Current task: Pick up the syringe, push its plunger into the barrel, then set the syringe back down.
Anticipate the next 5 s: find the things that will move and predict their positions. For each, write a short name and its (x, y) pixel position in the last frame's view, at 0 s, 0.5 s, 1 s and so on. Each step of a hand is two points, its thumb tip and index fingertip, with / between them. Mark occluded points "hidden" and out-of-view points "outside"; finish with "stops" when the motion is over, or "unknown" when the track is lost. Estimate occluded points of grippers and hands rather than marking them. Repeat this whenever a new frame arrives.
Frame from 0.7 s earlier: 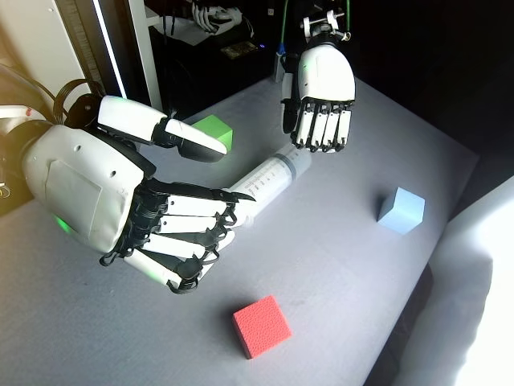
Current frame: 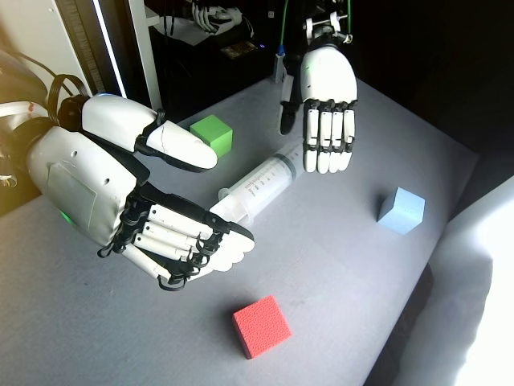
clear plastic syringe: (255, 191) (255, 191) (255, 191) (254, 191) (253, 192) (251, 190) (259, 188) (261, 184) (263, 181) (265, 176) (268, 171)
left robot hand: (214, 162)/(252, 244) (210, 170)/(242, 246) (205, 178)/(234, 249) (202, 182)/(230, 249) (202, 172)/(234, 242) (200, 174)/(232, 240) (201, 173)/(234, 242) (202, 176)/(233, 251) (204, 180)/(231, 261) (206, 171)/(237, 253) (210, 153)/(249, 234)
right robot hand: (284, 133)/(310, 170) (274, 143)/(302, 182) (264, 154)/(292, 193) (255, 164)/(279, 203) (259, 173)/(282, 211) (251, 167)/(278, 203) (261, 161)/(293, 197) (262, 155)/(299, 193) (261, 149)/(302, 189) (262, 146)/(304, 186) (264, 145)/(306, 184)

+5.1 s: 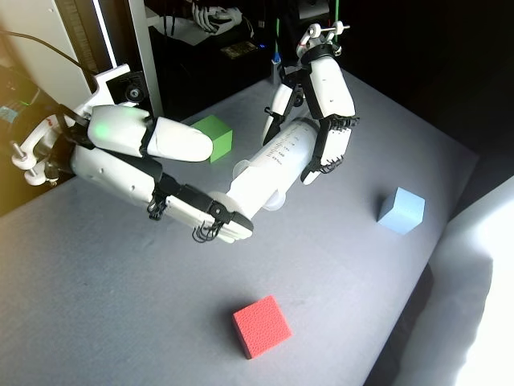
clear plastic syringe: (269, 170) (277, 159) (278, 158) (273, 164) (270, 171) (267, 178) (265, 181) (266, 183) (269, 188) (272, 194) (272, 194)
left robot hand: (211, 150)/(251, 230) (227, 131)/(265, 201) (228, 129)/(266, 198) (202, 105)/(260, 186) (197, 100)/(260, 177) (193, 94)/(260, 168) (192, 95)/(260, 163) (194, 100)/(261, 161) (190, 102)/(258, 154) (179, 109)/(246, 141) (173, 112)/(239, 134)
right robot hand: (265, 145)/(306, 183) (265, 144)/(303, 183) (267, 144)/(304, 183) (263, 146)/(301, 187) (260, 150)/(294, 192) (257, 155)/(286, 198) (255, 158)/(283, 201) (256, 156)/(285, 201) (263, 155)/(293, 200) (272, 153)/(297, 191) (270, 135)/(265, 166)

